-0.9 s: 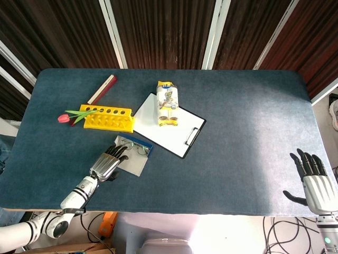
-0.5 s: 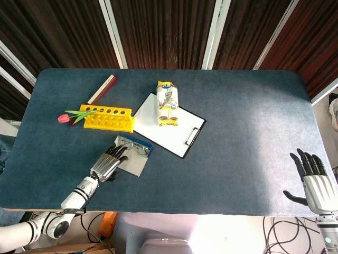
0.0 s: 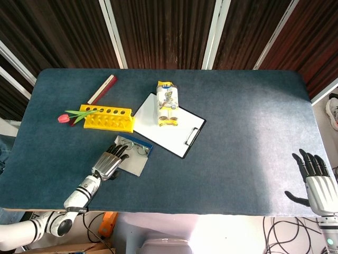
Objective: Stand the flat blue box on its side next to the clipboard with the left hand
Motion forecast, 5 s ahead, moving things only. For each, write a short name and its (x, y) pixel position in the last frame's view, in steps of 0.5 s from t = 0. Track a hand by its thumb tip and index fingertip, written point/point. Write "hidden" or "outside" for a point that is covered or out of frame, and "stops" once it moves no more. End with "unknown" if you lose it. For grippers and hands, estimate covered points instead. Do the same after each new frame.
blue glasses case: (132, 154) (132, 154) (134, 152) (136, 144) (136, 141) (138, 140) (141, 138) (141, 136) stops
thin-framed eyeglasses: (135, 147) (135, 147) (137, 145) (139, 139) (139, 138) (141, 140) hidden hidden hidden hidden hidden
left robot hand: (119, 172)/(129, 157) (121, 170)/(130, 157) (129, 169)/(133, 161) (133, 159)/(134, 154) (133, 154)/(134, 150) (135, 151)/(136, 147) (138, 142)/(139, 138) (139, 136)/(140, 131) (139, 134)/(140, 119) (129, 147)/(131, 123) (112, 169)/(118, 142)
right robot hand: (286, 192)/(293, 154) (287, 192)/(295, 154) (287, 192)/(296, 154) (289, 193)/(298, 154) (291, 193)/(300, 154) (291, 193)/(301, 155) (293, 193)/(304, 155) (294, 193)/(305, 154) (294, 193)/(305, 154) (292, 193)/(302, 154) (289, 193)/(298, 155)

